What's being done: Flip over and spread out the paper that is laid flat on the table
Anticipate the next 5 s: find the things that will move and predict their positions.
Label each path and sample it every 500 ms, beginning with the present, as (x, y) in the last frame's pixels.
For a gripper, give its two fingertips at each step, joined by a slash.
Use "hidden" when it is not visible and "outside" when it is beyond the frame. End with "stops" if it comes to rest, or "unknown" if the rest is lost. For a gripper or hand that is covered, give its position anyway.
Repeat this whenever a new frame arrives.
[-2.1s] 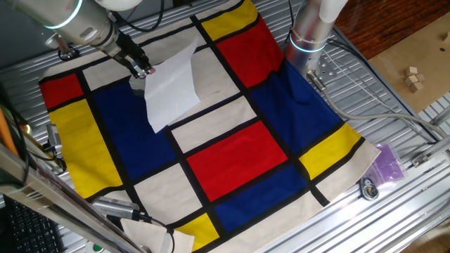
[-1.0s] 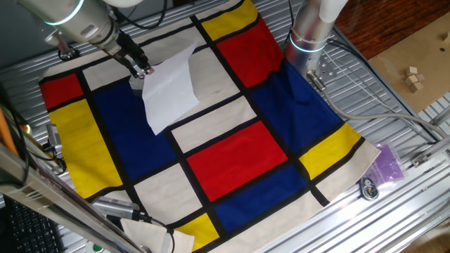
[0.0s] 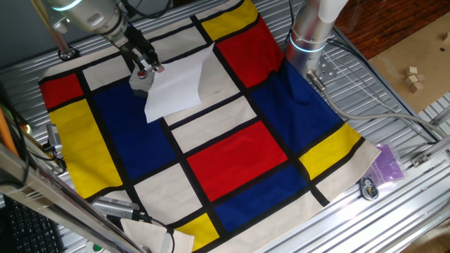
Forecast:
white paper sheet: (177, 84) (177, 84) (177, 84) (180, 82) (184, 83) (186, 86) (186, 84) (185, 80) (186, 79) (185, 81) (184, 87)
black two-finger gripper: (162, 70)/(149, 75) (160, 70)/(148, 76) (162, 70)/(149, 76) (160, 73)/(150, 80) (161, 73)/(152, 81) (162, 70)/(154, 78) (162, 67)/(154, 76) (162, 65)/(154, 73) (164, 65)/(155, 74) (163, 70)/(155, 79) (158, 76)/(150, 86)

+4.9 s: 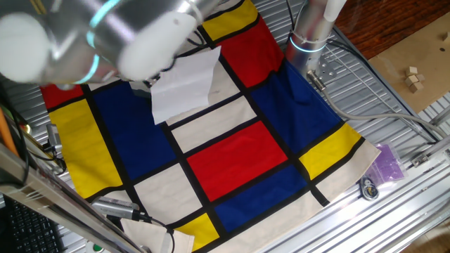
white paper sheet: (184, 86) (181, 91) (181, 91) (178, 92) (178, 93) (178, 94) (179, 94) (179, 95) stops
black two-finger gripper: (159, 77)/(150, 85) (154, 76)/(147, 88) (154, 74)/(146, 89) (156, 77)/(147, 86) (159, 78)/(149, 84) (164, 76)/(155, 81) (167, 75)/(159, 79) stops

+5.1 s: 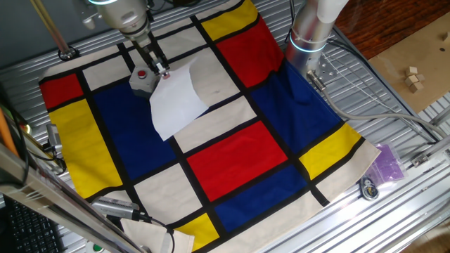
white paper sheet: (178, 98) (179, 98) (179, 98) (182, 101) (186, 103) (186, 103) (185, 104) (187, 106) (189, 108) (191, 110) (200, 114)
black two-finger gripper: (167, 75)/(160, 77) (167, 75)/(160, 78) (169, 76)/(161, 79) (175, 90)/(165, 93) (181, 105)/(168, 107) (181, 105)/(168, 106) (182, 104)/(170, 106) (185, 107)/(174, 109) (188, 110)/(178, 112) (192, 113)/(181, 115) (199, 124)/(187, 126)

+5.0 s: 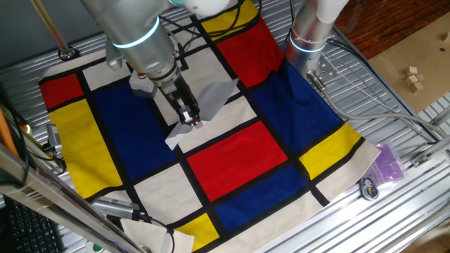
white paper sheet: (200, 114) (200, 116) (204, 121) (204, 119) (204, 119) (204, 119) (204, 119) (213, 126) (214, 147) (216, 154) (217, 162)
black two-finger gripper: (199, 124)/(187, 126) (200, 129)/(189, 128) (202, 132)/(190, 130) (201, 133)/(191, 131) (202, 134)/(191, 131) (202, 134)/(193, 135) (202, 133)/(193, 136) (215, 145)/(207, 148) (223, 155)/(213, 158) (225, 157)/(215, 160) (226, 159)/(218, 162)

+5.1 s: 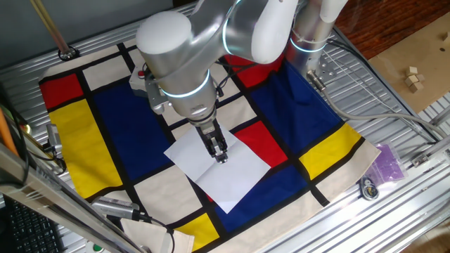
black two-finger gripper: (226, 160)/(218, 162) (229, 155)/(217, 160) (219, 145)/(210, 150) (206, 125)/(198, 130) (194, 117)/(187, 122) (185, 115)/(176, 119) (178, 115)/(170, 119) (174, 117)/(166, 121) (172, 118)/(165, 122) (188, 108)/(181, 112) (208, 98)/(200, 103)

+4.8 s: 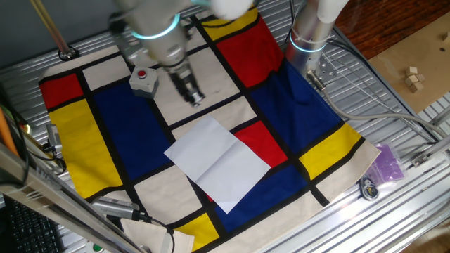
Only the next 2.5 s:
black two-finger gripper: (201, 102)/(194, 106) (218, 93)/(210, 98) (230, 88)/(221, 93) (237, 91)/(227, 97) (234, 95)/(224, 101) (233, 98)/(222, 104)

